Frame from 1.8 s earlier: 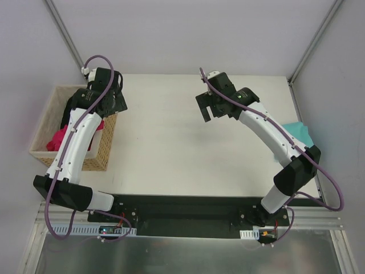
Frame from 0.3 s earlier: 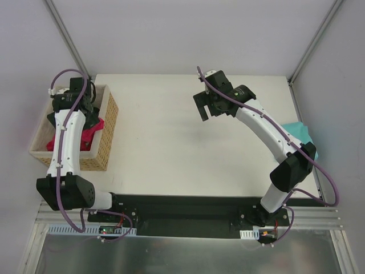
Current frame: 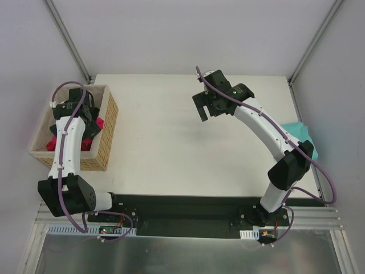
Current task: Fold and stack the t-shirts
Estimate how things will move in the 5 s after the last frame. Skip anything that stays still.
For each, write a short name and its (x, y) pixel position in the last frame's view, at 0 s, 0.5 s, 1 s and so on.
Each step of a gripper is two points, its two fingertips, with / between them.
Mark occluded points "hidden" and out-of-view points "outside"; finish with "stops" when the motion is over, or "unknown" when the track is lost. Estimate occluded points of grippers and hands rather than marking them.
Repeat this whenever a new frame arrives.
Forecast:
pink t-shirt: (76, 137) (76, 137) (76, 135) (76, 135) (76, 135) (76, 136) (76, 136) (79, 134) (88, 131) (100, 131) (113, 132)
robot's left gripper: (68, 150)/(88, 138) (67, 154)/(86, 140) (68, 148)/(87, 134) (67, 145)/(85, 129) (71, 142)/(88, 127) (75, 141)/(92, 126) (91, 135)/(92, 134) (94, 127)/(94, 127) (94, 114)/(95, 114) (124, 124)/(125, 124) (155, 127)/(155, 127)
robot's right gripper: (204, 116)/(224, 107) (194, 112)/(214, 103) (191, 113)/(210, 104) (192, 119)/(211, 109) (194, 118)/(212, 108) (191, 115)/(210, 105) (194, 117)/(213, 107) (193, 121)/(211, 110) (194, 122)/(213, 112) (193, 125)/(212, 115) (204, 120)/(224, 112)

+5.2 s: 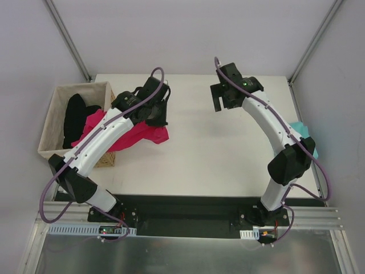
pink t-shirt: (120, 131) (138, 124) (141, 124) (129, 135) stops
wicker basket of clothes: (80, 125) (90, 126) stops
robot's left gripper: (164, 124)/(165, 124) (178, 113)/(179, 113) (183, 116)/(183, 116) (175, 122)/(193, 127) (149, 115)/(169, 115) (126, 125)/(145, 120) (117, 125)/(136, 117) (111, 125)/(129, 116) (117, 129)/(124, 126) (119, 127)/(120, 127) (125, 125)/(125, 124)
robot's right gripper: (221, 108)/(242, 103) (243, 96)/(266, 96) (243, 96)/(266, 96) (241, 97)/(264, 98) (238, 100)/(260, 100) (238, 101)/(260, 101) (236, 98)/(258, 98) (234, 97)/(255, 96) (233, 97)/(255, 97) (231, 99)/(253, 98) (229, 99)/(251, 98)

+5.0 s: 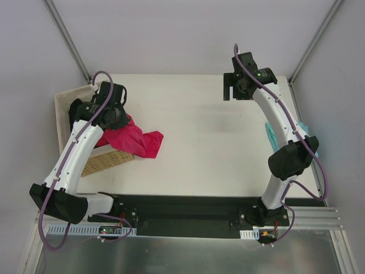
pink t-shirt: (128, 137) (136, 130) (154, 135) (180, 146) stops
wicker basket of clothes: (92, 126) (92, 126) (92, 126) (92, 126) (92, 126) (92, 126) (90, 127) (87, 128) (83, 129) (81, 130) (80, 131)
robot's left gripper: (125, 123)/(125, 123) (136, 110)/(136, 109) (164, 114)/(165, 114) (164, 119)/(178, 122) (162, 125)/(163, 125) (144, 135)/(144, 135) (130, 141)/(130, 140) (120, 142)/(120, 142) (112, 146)/(112, 146) (106, 150)/(106, 149) (108, 151)/(110, 149)
robot's right gripper: (229, 99)/(251, 98) (228, 99)/(250, 98) (228, 97)/(249, 97) (228, 97)/(250, 97) (229, 98)/(250, 96) (229, 98)/(251, 96) (228, 99)/(249, 98) (226, 100)/(248, 98) (224, 99)/(245, 98) (221, 99)/(242, 98) (220, 100)/(241, 99)

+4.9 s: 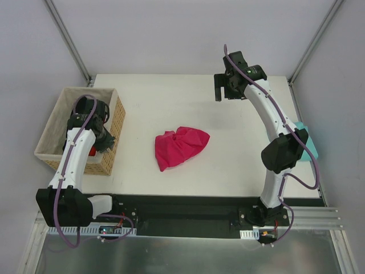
robot's left gripper: (107, 151)/(109, 149) (113, 149)/(116, 148) (117, 135)/(119, 134) (109, 134)/(111, 133) (111, 134)/(118, 130) (131, 137)/(138, 135) (141, 137)/(147, 135) (140, 137)/(146, 136) (137, 139)/(143, 138) stops
robot's right gripper: (220, 100)/(241, 98) (218, 102)/(239, 100) (223, 106)/(244, 104) (225, 102)/(246, 101) (220, 102)/(242, 100) (217, 121)/(234, 118) (201, 129)/(220, 124) (191, 125)/(206, 122) (190, 123)/(204, 124) (183, 125)/(197, 126) (189, 133)/(196, 134)

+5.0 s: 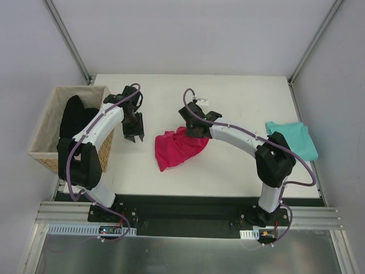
pink t-shirt: (180, 146) (180, 146) (184, 138) (190, 136) (197, 138) stops
robot's left gripper: (136, 141)/(142, 140) (136, 141)/(142, 140) (137, 136)/(143, 135) (137, 136)/(143, 135) (139, 137)/(145, 136) (157, 139)/(164, 139) (166, 139)/(172, 139) (169, 137)/(169, 137) (164, 137)/(171, 137) (168, 131)/(176, 132) (173, 136)/(177, 137)
robot's right gripper: (190, 134)/(195, 134) (195, 129)/(195, 129) (210, 92)/(210, 92) (231, 88)/(231, 88) (231, 98)/(240, 97) (228, 102)/(241, 101) (228, 106)/(241, 105) (226, 107)/(239, 106) (224, 106)/(237, 105) stops

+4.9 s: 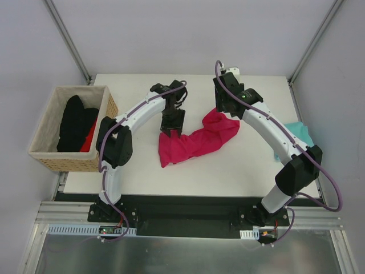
pink t-shirt: (198, 139) (198, 139) (195, 137) (187, 131) (180, 128) (177, 127) stops
robot's left gripper: (171, 136)/(179, 137) (174, 136)/(174, 136) (169, 123)/(169, 123) (156, 111)/(156, 110) (150, 105)/(150, 105) (150, 101)/(150, 101) (149, 102)/(149, 102) stops
robot's right gripper: (223, 106)/(236, 105) (223, 107)/(236, 106) (222, 107)/(235, 106) (222, 107)/(234, 106) (220, 106)/(233, 105) (209, 114)/(220, 112) (197, 114)/(208, 112) (185, 122)/(195, 120) (190, 126)/(199, 124) (196, 123)/(205, 122) (198, 125)/(199, 125)

